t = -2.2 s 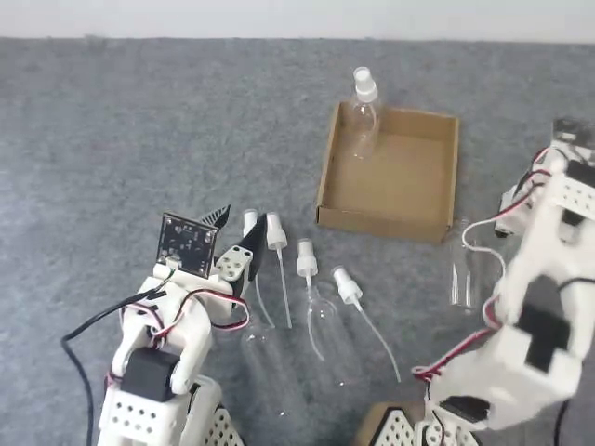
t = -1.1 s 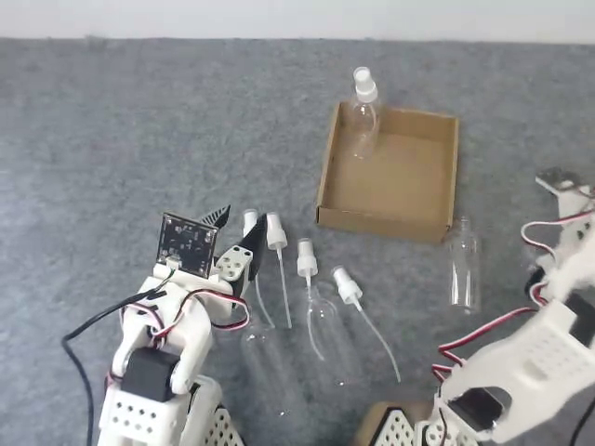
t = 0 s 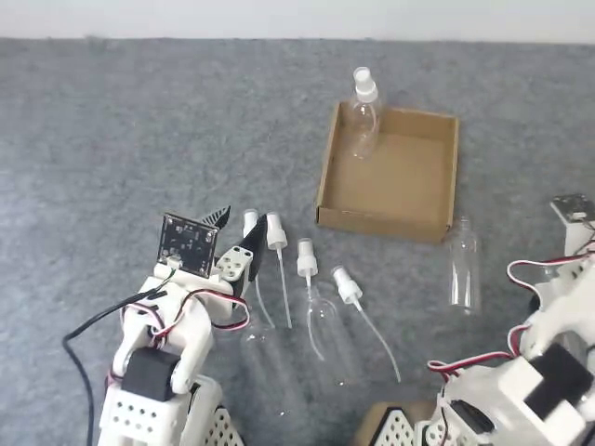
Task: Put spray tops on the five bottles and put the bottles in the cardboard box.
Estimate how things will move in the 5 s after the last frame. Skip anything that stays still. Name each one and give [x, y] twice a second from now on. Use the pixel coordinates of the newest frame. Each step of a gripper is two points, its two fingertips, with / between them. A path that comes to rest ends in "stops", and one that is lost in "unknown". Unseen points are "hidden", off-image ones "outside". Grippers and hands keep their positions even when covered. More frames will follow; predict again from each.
clear plastic bottle: [564, 323] [552, 322] [546, 308] [545, 304] [545, 297] [545, 295] [536, 291] [527, 295] [519, 300] [502, 281] [433, 237]
white spray top with tube: [257, 261] [257, 261] [257, 261] [257, 261] [257, 261] [257, 261] [257, 261] [251, 261] [243, 260] [232, 240] [192, 192]
left gripper: [230, 206]/[266, 215] [230, 206]/[266, 215] [230, 206]/[266, 215] [230, 206]/[266, 215] [230, 206]/[266, 215] [230, 206]/[266, 215] [210, 200]/[248, 206] [214, 206]/[246, 211] [225, 215]/[248, 218] [225, 201]/[244, 203] [176, 146]/[203, 145]
right gripper: [535, 311]/[582, 311] [525, 309]/[571, 305] [517, 301]/[565, 296] [517, 298]/[563, 293] [516, 298]/[564, 292] [521, 290]/[563, 283] [512, 284]/[551, 275] [503, 286]/[542, 276] [494, 290]/[533, 278] [476, 269]/[515, 253] [396, 220]/[438, 193]

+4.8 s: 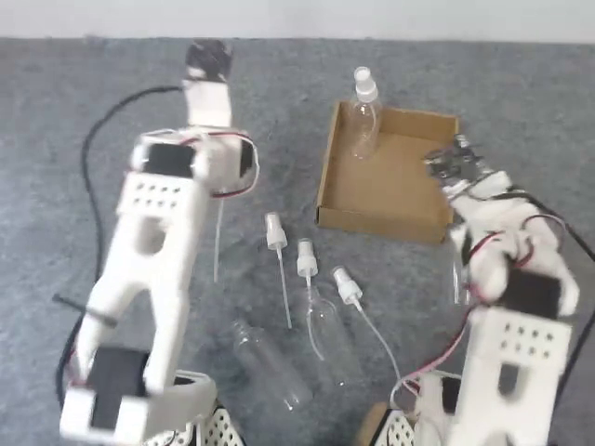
clear plastic bottle: [483, 246] [358, 223] [243, 268] [237, 272] [244, 277] [249, 272] [255, 256] [256, 245] stops
white spray top with tube: [221, 210] [147, 165] [121, 153] [156, 149] [152, 149] [165, 155] [213, 182] [241, 198] [247, 203] stops
left gripper: [214, 170]/[234, 172] [119, 110]/[156, 105] [75, 105]/[120, 98] [124, 98]/[159, 92] [114, 101]/[152, 95] [129, 108]/[165, 103] [187, 139]/[220, 136] [216, 148]/[251, 149] [197, 126]/[230, 128] [193, 116]/[222, 118] [204, 132]/[232, 136]
right gripper: [456, 232]/[495, 214] [307, 201]/[353, 163] [202, 266]/[229, 220] [193, 269]/[219, 227] [201, 274]/[227, 231] [209, 267]/[237, 226] [218, 254]/[246, 212] [222, 238]/[255, 200] [222, 228]/[258, 195] stops

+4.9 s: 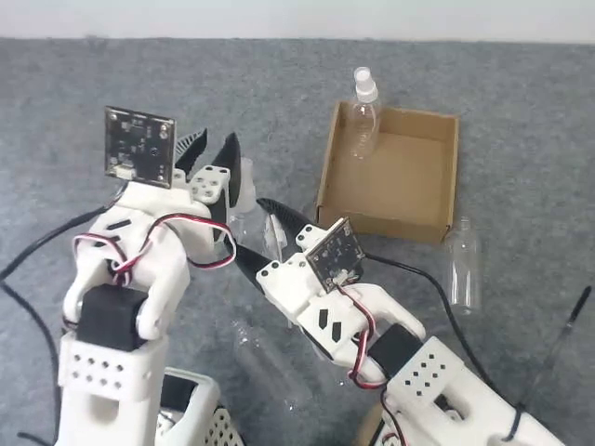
clear plastic bottle: [257, 243] [258, 244] [277, 230] [288, 184] [261, 184] [291, 176] [337, 163] [366, 151] [391, 140] [416, 128] [416, 134]
white spray top with tube: [247, 206] [249, 211] [269, 194] [281, 142] [249, 148] [280, 139] [329, 123] [363, 114] [393, 107] [422, 99] [423, 106]
left gripper: [205, 128]/[233, 132] [198, 147]/[225, 151] [148, 138]/[192, 137] [205, 189]/[248, 196] [227, 206]/[276, 223] [229, 208]/[280, 225] stops
right gripper: [223, 232]/[257, 200] [224, 232]/[258, 200] [243, 213]/[279, 185] [255, 163]/[296, 140] [227, 174]/[270, 151] [258, 164]/[302, 144] [306, 145]/[351, 128] [340, 130]/[384, 120] [371, 116]/[412, 113] [403, 102]/[441, 107] [401, 109]/[441, 111]

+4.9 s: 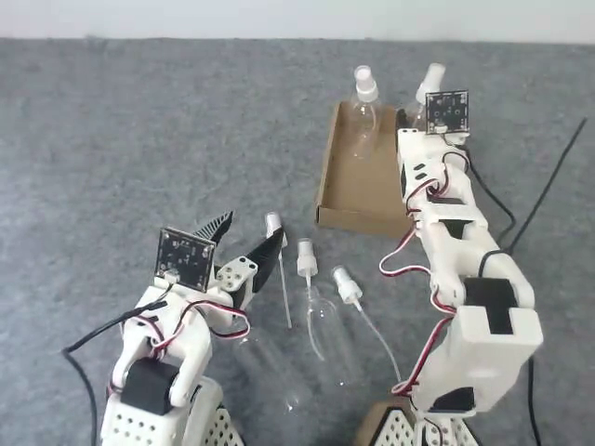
clear plastic bottle: [416, 134] [416, 134] [416, 134] [420, 134] [424, 135] [427, 139] stops
white spray top with tube: [423, 106] [423, 106] [423, 106] [426, 106] [430, 107] [435, 111] stops
right gripper: [401, 109]/[441, 111] [402, 109]/[441, 111] [401, 110]/[440, 111] [403, 110]/[446, 110] [406, 107]/[454, 107] [409, 97]/[463, 97] [419, 75]/[480, 76] [434, 93]/[497, 95] [440, 180]/[497, 181] [444, 246]/[497, 249] [450, 264]/[497, 267]

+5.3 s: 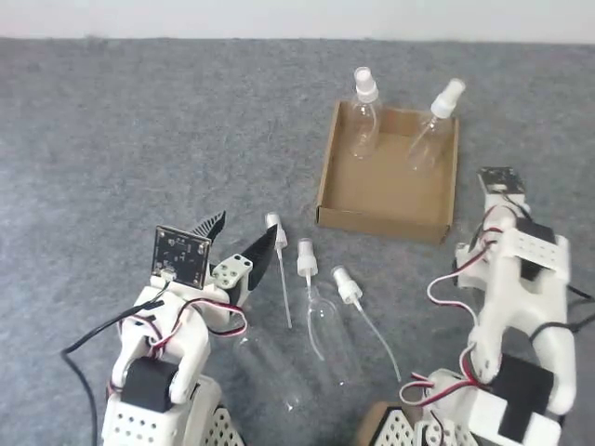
clear plastic bottle: [476, 269] [539, 302] [546, 310] [549, 311] [550, 311] [550, 311] [550, 311] [550, 314] [550, 321] stops
white spray top with tube: [280, 262] [280, 262] [280, 262] [269, 264] [253, 262] [248, 261] [243, 256] [217, 242] [189, 269] stops
left gripper: [225, 211]/[277, 224] [221, 199]/[276, 213] [231, 207]/[281, 216] [250, 219]/[277, 224] [256, 221]/[275, 225] [256, 219]/[274, 224] [250, 213]/[269, 218] [219, 193]/[240, 196] [190, 203]/[213, 202] [186, 203]/[207, 203] [186, 203]/[206, 203]
right gripper: [459, 266]/[502, 269] [514, 303]/[559, 301] [525, 310]/[567, 305] [528, 311]/[569, 306] [528, 311]/[569, 306] [528, 311]/[569, 306] [528, 311]/[569, 306] [527, 302]/[568, 297] [528, 279]/[568, 274] [526, 280]/[566, 276] [522, 283]/[562, 278]

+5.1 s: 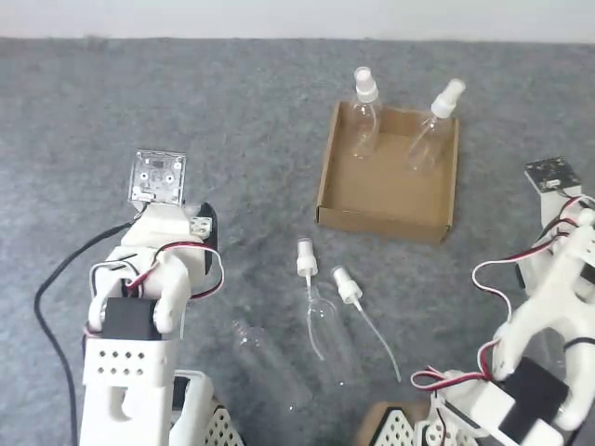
clear plastic bottle: [546, 321] [543, 318] [540, 315] [491, 294] [410, 261] [330, 228] [270, 253] [248, 264] [248, 263] [248, 260] [247, 255]
white spray top with tube: [186, 271] [186, 271] [186, 271] [178, 257] [165, 233] [152, 209] [133, 182] [145, 158] [185, 176] [218, 201] [226, 209]
left gripper: [186, 203]/[206, 203] [186, 203]/[206, 203] [186, 203]/[206, 203] [173, 188]/[196, 188] [152, 162]/[179, 161] [131, 137]/[162, 135] [98, 113]/[131, 111] [103, 96]/[134, 91] [150, 116]/[178, 111] [192, 145]/[218, 143] [202, 155]/[226, 154]
right gripper: [522, 283]/[562, 279] [517, 290]/[558, 284] [513, 297]/[554, 290] [461, 283]/[501, 269] [377, 255]/[417, 232] [294, 228]/[332, 195] [232, 255]/[261, 216] [204, 260]/[231, 224] [205, 259]/[232, 223] [210, 256]/[237, 219] [212, 251]/[240, 213]

